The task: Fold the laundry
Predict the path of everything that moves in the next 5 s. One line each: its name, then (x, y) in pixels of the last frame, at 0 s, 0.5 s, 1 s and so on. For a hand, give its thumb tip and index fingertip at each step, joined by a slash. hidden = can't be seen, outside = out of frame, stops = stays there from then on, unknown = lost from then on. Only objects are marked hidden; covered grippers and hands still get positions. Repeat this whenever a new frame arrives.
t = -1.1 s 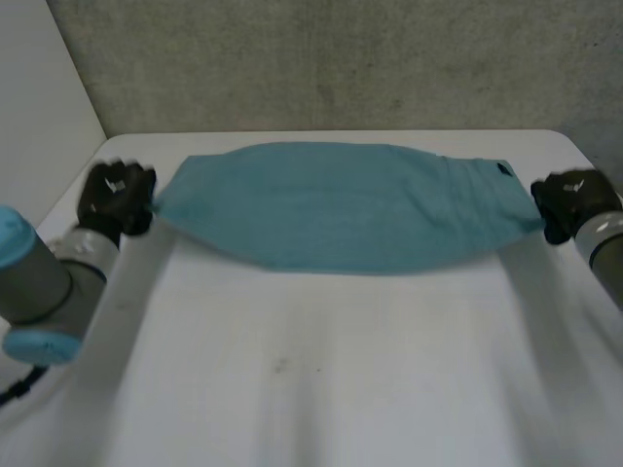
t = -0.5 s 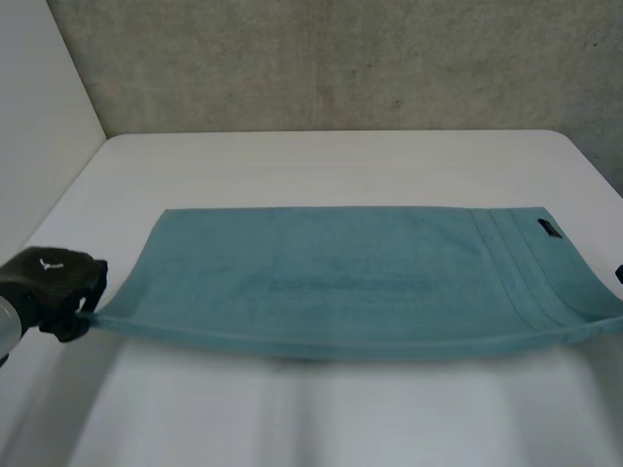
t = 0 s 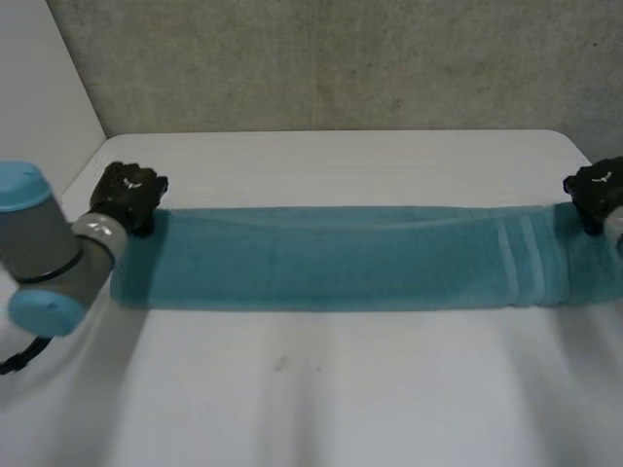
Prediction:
teal towel: (364, 258) (365, 254) (365, 250) (365, 250) (363, 249) (362, 253) (361, 257) (359, 262) (358, 261) (303, 259) (308, 261)
left robot hand: (149, 225)/(156, 206) (157, 240)/(166, 184) (165, 255)/(176, 162) (177, 273)/(179, 180) (180, 278)/(181, 185) (196, 272)/(200, 178) (216, 265)/(224, 169) (236, 257)/(248, 159) (264, 276)/(282, 191) (201, 252)/(206, 162) (282, 285)/(292, 210)
right robot hand: (588, 225)/(578, 204) (583, 234)/(573, 186) (577, 244)/(568, 168) (580, 282)/(570, 228) (592, 271)/(590, 246) (551, 264)/(548, 228) (497, 261)/(490, 205) (442, 257)/(432, 182) (470, 283)/(474, 257) (270, 315)/(227, 238) (346, 278)/(334, 208)

